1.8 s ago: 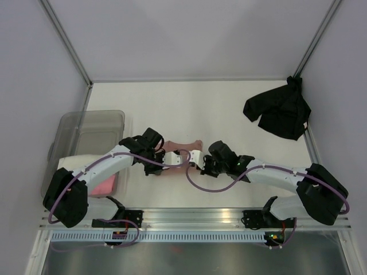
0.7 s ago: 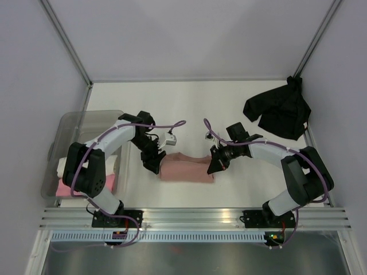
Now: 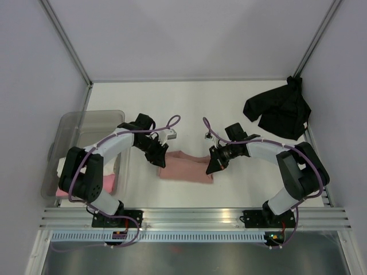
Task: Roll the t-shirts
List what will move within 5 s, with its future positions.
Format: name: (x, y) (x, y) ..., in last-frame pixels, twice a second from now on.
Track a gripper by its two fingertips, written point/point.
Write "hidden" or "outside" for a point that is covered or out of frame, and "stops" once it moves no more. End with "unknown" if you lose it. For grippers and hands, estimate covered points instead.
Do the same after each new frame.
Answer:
dusty pink t-shirt: (186, 168) (185, 175) (183, 169) (182, 166) (182, 165) (181, 164) stops
robot's left gripper: (164, 164)/(165, 166) (161, 176)/(161, 176) (162, 164)/(162, 164) (160, 165)/(160, 165) (160, 164)/(160, 164) (159, 164)/(159, 164) (158, 163)/(159, 164) (155, 160)/(159, 162) (157, 143)/(162, 147) (169, 155)/(170, 174) (172, 155)/(172, 173)
robot's right gripper: (207, 172)/(207, 172) (206, 178)/(206, 178) (210, 165)/(211, 165) (213, 149)/(214, 148) (183, 162)/(183, 162) (183, 156)/(183, 156) (187, 153)/(187, 153) (190, 153)/(190, 153) stops

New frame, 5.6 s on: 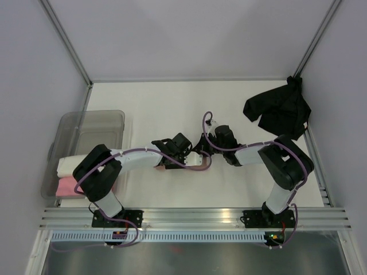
dusty pink t-shirt: (180, 161) (178, 164) (177, 165) (176, 165) (175, 166) (175, 166) (175, 166) (174, 167) (172, 169) (171, 166) (168, 156)
robot's left gripper: (173, 157)/(173, 165) (170, 162)/(170, 170) (170, 164)/(170, 172) (168, 164)/(168, 172) (168, 164)/(168, 172) (169, 164)/(168, 172) (169, 163)/(168, 174) (154, 162)/(155, 178) (153, 168)/(153, 182) (153, 170)/(153, 173) (149, 157)/(150, 160)
robot's right gripper: (192, 151)/(192, 151) (202, 140)/(205, 139) (202, 168)/(204, 156) (200, 177)/(201, 163) (202, 177)/(203, 164) (196, 175)/(197, 162) (196, 167)/(196, 165) (195, 170)/(195, 168) (194, 168)/(195, 166) (194, 167)/(195, 165) (191, 160)/(192, 158)

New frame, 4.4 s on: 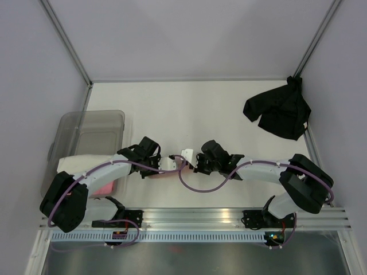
dusty pink t-shirt: (171, 167) (169, 159) (163, 145) (155, 131) (142, 118) (104, 122) (92, 134) (88, 149) (90, 153) stops
robot's left gripper: (153, 171)/(153, 173) (150, 159)/(150, 162) (141, 135)/(142, 138) (140, 137)/(141, 140) (112, 102)/(114, 105) (73, 116)/(76, 118) (69, 124)/(71, 126) (67, 143)/(70, 145) (70, 148)/(73, 151) (59, 139)/(67, 149) (66, 140)/(75, 149)
robot's right gripper: (194, 167)/(195, 165) (192, 162)/(192, 160) (181, 143)/(182, 141) (182, 142)/(183, 140) (154, 109)/(155, 108) (118, 118)/(119, 116) (108, 136)/(109, 134) (106, 150)/(106, 148) (105, 157)/(106, 155) stops

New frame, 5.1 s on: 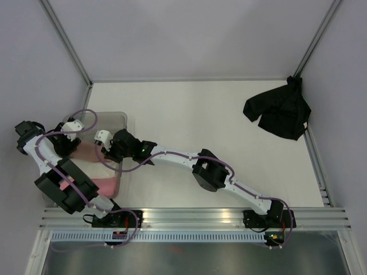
robot's left gripper: (67, 140)/(76, 149) (72, 142)/(75, 144) (74, 147)/(74, 147) (72, 146)/(75, 148) (69, 143)/(76, 150) (72, 128)/(81, 138) (94, 135)/(101, 142) (97, 141)/(104, 147) (94, 141)/(103, 146) (66, 138)/(68, 138) (68, 147)/(69, 147)
robot's right gripper: (106, 158)/(107, 156) (106, 158)/(106, 157) (105, 160)/(107, 155) (110, 149)/(112, 147) (107, 150)/(107, 149) (109, 151)/(109, 150) (111, 150)/(113, 148) (115, 142)/(118, 140) (125, 140)/(129, 138) (131, 141)/(134, 139) (133, 143)/(136, 141)

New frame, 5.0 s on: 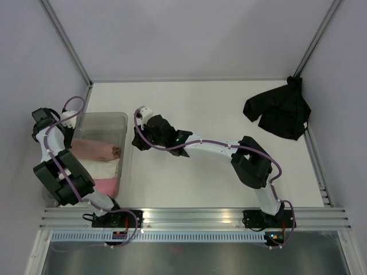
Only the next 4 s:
robot's left gripper: (68, 146)/(69, 147) (73, 148)/(74, 148) (67, 145)/(67, 145) (74, 132)/(75, 132) (104, 148)/(105, 148) (106, 149)/(107, 149) (131, 118)/(134, 121) (173, 158)/(175, 162) (167, 174)/(169, 179)
robot's right gripper: (133, 143)/(136, 140) (135, 142)/(138, 140) (135, 143)/(139, 140) (138, 144)/(141, 141) (150, 142)/(154, 140) (151, 141)/(154, 139) (176, 123)/(182, 121) (252, 122)/(265, 127) (257, 125)/(271, 130)

